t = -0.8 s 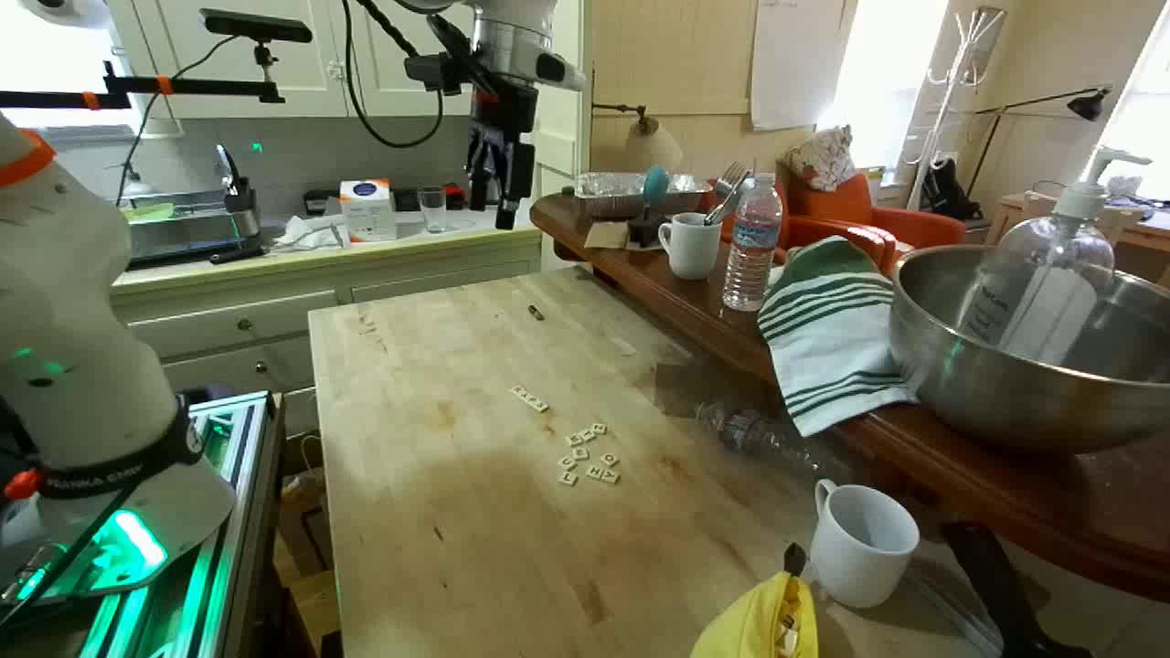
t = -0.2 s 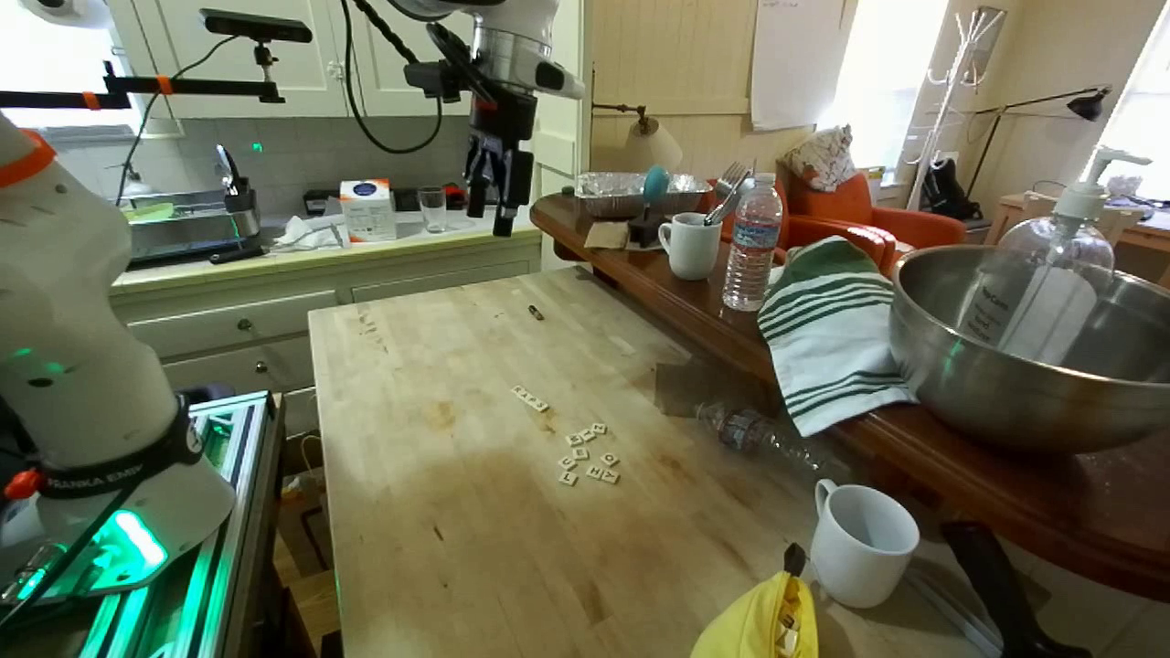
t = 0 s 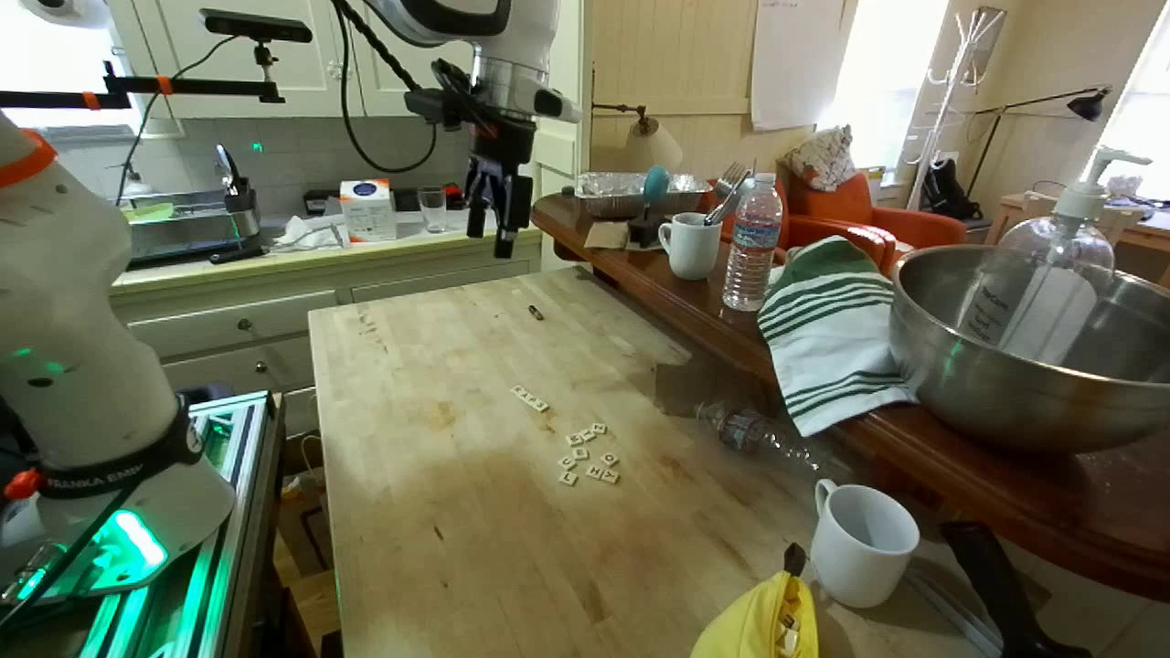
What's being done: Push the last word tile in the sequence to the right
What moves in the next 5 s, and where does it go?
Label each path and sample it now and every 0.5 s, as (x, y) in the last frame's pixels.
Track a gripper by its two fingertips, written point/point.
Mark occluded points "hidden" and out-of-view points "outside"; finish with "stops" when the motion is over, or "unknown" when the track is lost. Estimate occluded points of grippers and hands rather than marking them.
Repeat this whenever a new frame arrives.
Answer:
gripper: (503, 259)/(477, 240) (526, 313)/(490, 292) (522, 351)/(488, 328) (530, 356)/(495, 333) (538, 381)/(516, 367) (539, 392)/(538, 391) (537, 400)/(537, 400) (544, 403)/(543, 403) (553, 409)/(552, 409) (586, 450)/(585, 450) (575, 423)/(575, 423)

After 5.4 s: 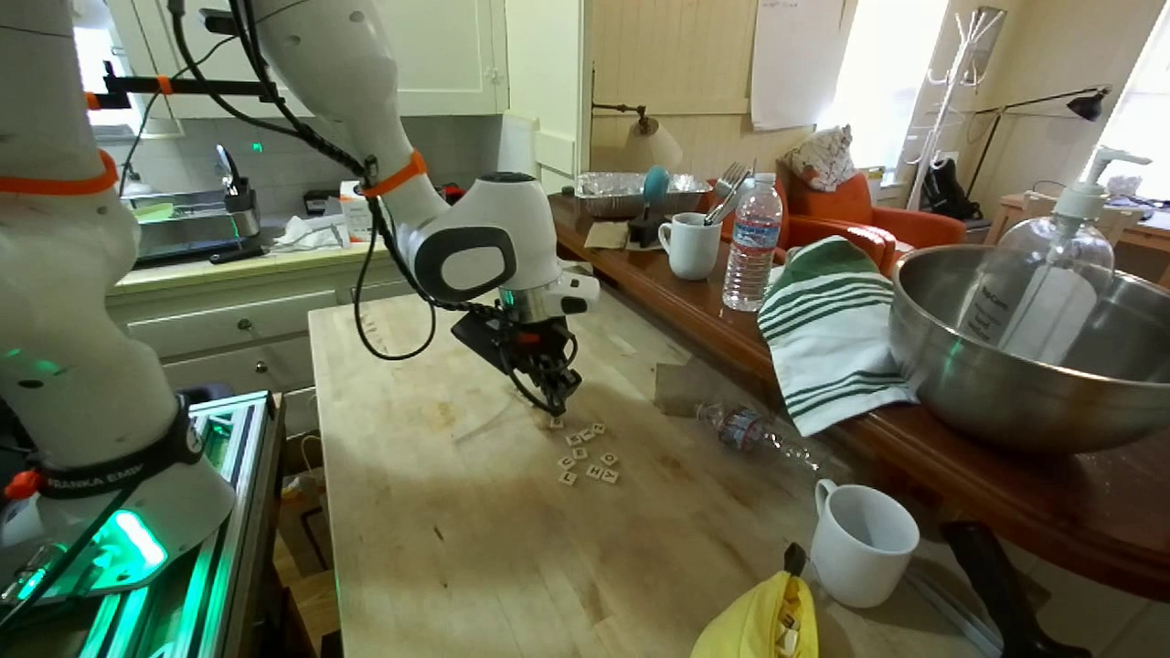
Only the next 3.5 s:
cream letter tile: (554, 424) (556, 426) (563, 431) (578, 444) stops
gripper: (559, 413)/(558, 412) (559, 418)/(558, 418) (563, 423)/(562, 423) (576, 436)/(576, 436) (567, 412)/(566, 411) (536, 389)/(530, 384) (534, 386)/(511, 367) (539, 379)/(505, 357)

